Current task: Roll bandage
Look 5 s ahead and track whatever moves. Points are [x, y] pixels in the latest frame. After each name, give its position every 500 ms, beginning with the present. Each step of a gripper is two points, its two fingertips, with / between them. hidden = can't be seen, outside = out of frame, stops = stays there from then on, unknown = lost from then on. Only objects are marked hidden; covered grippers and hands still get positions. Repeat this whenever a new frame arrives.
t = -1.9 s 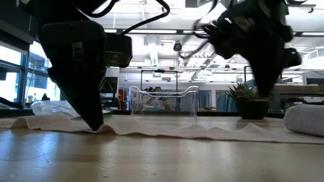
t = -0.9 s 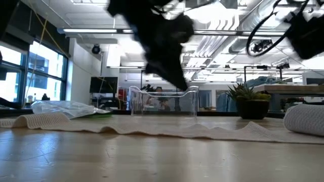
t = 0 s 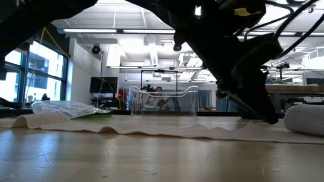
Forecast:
beige elastic bandage: [192, 128] [192, 128] [192, 128] [197, 131] [200, 132] [200, 132] [200, 132] [200, 132] [196, 132] [191, 131] [186, 129]
robot's left gripper: [274, 118]/[274, 118] [286, 109]/[286, 109] [274, 115]/[274, 115] [299, 116]/[299, 116] [268, 105]/[268, 105] [257, 100]/[257, 100] [234, 101]/[234, 101] [237, 98]/[237, 98] [218, 138]/[218, 138] [209, 139]/[209, 139] [202, 132]/[202, 132]

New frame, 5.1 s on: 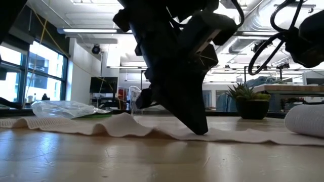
robot's left gripper: [201, 133]/[201, 133] [201, 133]/[201, 133] [202, 117]/[203, 117] [237, 103]/[237, 103] [245, 125]/[246, 125] [247, 136]/[247, 136] [234, 142]/[234, 142] [194, 126]/[194, 126] [208, 112]/[208, 112] [171, 106]/[171, 106] [138, 140]/[138, 140]
robot's right gripper: outside outside outside outside outside outside outside [304, 101]/[304, 101] outside outside outside

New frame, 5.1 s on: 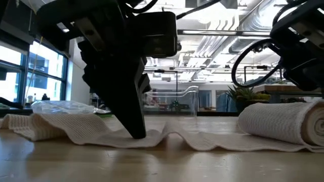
beige elastic bandage: [181, 131] [182, 131] [174, 131] [159, 130] [154, 130] [150, 130] [147, 130] [145, 129] [147, 129] [148, 129] [162, 128]
robot's left gripper: [142, 141]/[142, 141] [146, 139]/[146, 139] [146, 140]/[146, 140] [138, 142]/[138, 142] [132, 137]/[132, 137] [97, 118]/[97, 118] [53, 104]/[53, 104] [3, 126]/[3, 126] [7, 125]/[7, 125] outside outside
robot's right gripper: outside outside [286, 140]/[286, 140] [251, 109]/[251, 109] [192, 92]/[192, 92] [202, 77]/[202, 77] [244, 62]/[244, 62] [197, 88]/[197, 88] [205, 110]/[205, 110] [204, 131]/[204, 131] [237, 133]/[237, 133]

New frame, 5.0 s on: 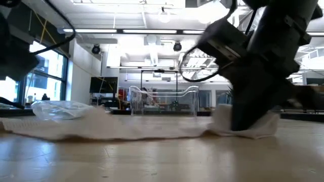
beige elastic bandage: [162, 128] [182, 126] [185, 126] [185, 126] [185, 126] [185, 126] [185, 126] [184, 126] [184, 125] [182, 125] [176, 126]
robot's left gripper: outside [42, 105]/[42, 105] [79, 97]/[79, 97] [82, 97]/[82, 97] [115, 84]/[115, 84] [172, 86]/[172, 86] [217, 115]/[217, 115] [217, 122]/[217, 122] [206, 126]/[206, 126] stops
robot's right gripper: [237, 133]/[237, 133] [274, 125]/[274, 125] [265, 78]/[265, 78] [263, 74]/[263, 74] [271, 69]/[271, 69] outside outside [318, 120]/[318, 120] [317, 118]/[317, 118] [307, 117]/[307, 117] [287, 109]/[287, 109]

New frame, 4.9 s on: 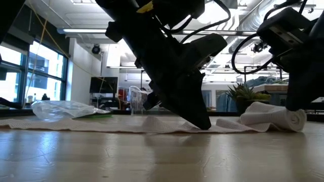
beige elastic bandage: [176, 125] [175, 126] [175, 126] [175, 126] [174, 127] [172, 127] [171, 127] stops
robot's left gripper: [207, 127]/[207, 127] [206, 131]/[206, 131] [204, 124]/[205, 123] [214, 103]/[224, 98] [231, 114]/[233, 114] [233, 124]/[233, 124] [231, 137]/[231, 137] [227, 132]/[227, 132] [253, 108]/[253, 108] [247, 126]/[247, 126] [244, 127]/[244, 127]
robot's right gripper: [287, 110]/[287, 110] [310, 102]/[310, 102] outside outside [287, 116]/[287, 116] [282, 128]/[282, 128] [264, 117]/[264, 117] [268, 109]/[268, 109] [269, 109]/[269, 109] [270, 111]/[270, 111] [272, 115]/[272, 115]

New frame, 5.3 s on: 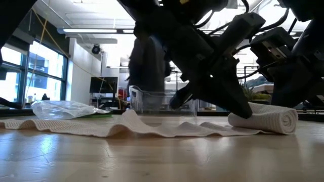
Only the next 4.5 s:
beige elastic bandage: [170, 127] [170, 127] [170, 126] [165, 123] [165, 122] [170, 123] stops
robot's left gripper: [248, 114]/[248, 114] [243, 127]/[243, 127] [246, 126]/[246, 126] [244, 122]/[244, 122] [236, 115]/[236, 115] [221, 117]/[221, 117] [194, 118]/[194, 118] [185, 123]/[185, 123] [182, 125]/[182, 125] [183, 126]/[183, 126]
robot's right gripper: [272, 115]/[272, 115] [273, 125]/[273, 125] [261, 111]/[261, 111] [261, 108]/[261, 108] [257, 107]/[257, 107] [252, 105]/[252, 105] [251, 104]/[251, 104] [246, 99]/[246, 99] [247, 100]/[247, 100] [245, 97]/[245, 97]

